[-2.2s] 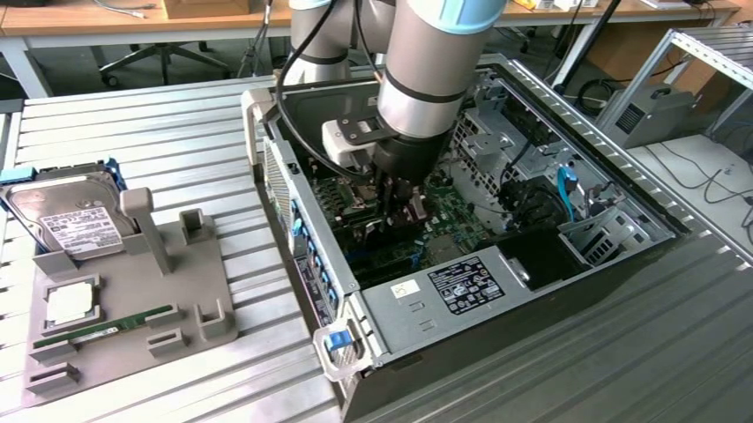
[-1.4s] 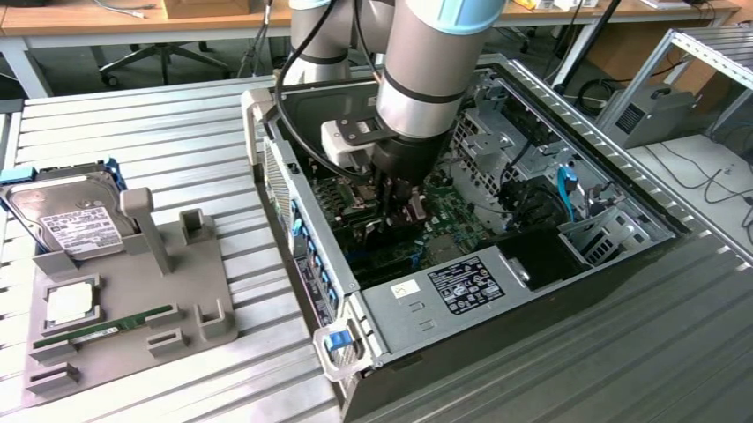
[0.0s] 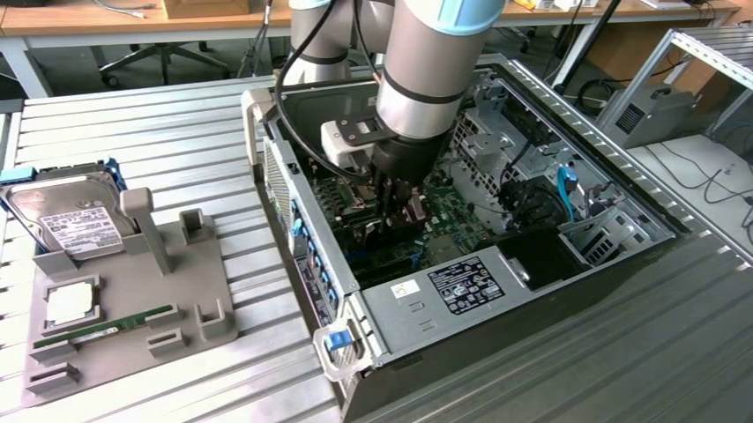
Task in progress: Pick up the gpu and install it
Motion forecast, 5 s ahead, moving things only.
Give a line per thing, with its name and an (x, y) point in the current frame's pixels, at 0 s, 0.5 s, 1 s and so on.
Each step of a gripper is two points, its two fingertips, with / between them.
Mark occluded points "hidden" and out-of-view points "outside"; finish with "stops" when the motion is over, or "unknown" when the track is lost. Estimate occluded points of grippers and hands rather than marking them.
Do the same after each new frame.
gripper: (379, 215)/(384, 225) (379, 215)/(384, 225) (379, 215)/(384, 225) (379, 215)/(384, 225) (379, 215)/(384, 225) (379, 215)/(384, 225) (376, 209)/(387, 230) (376, 209)/(387, 230) (378, 203)/(389, 225) (380, 195)/(391, 217) (381, 189)/(393, 212)

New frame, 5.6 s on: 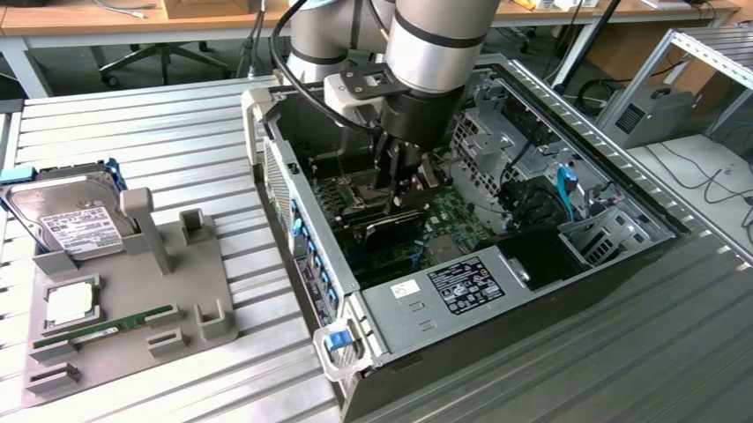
gripper: (382, 183)/(394, 206) (383, 183)/(394, 205) (383, 183)/(394, 205) (383, 183)/(394, 205) (387, 193)/(389, 196) (388, 194)/(388, 195) (388, 194)/(388, 195) (388, 195)/(388, 196) (387, 200)/(387, 201) stops

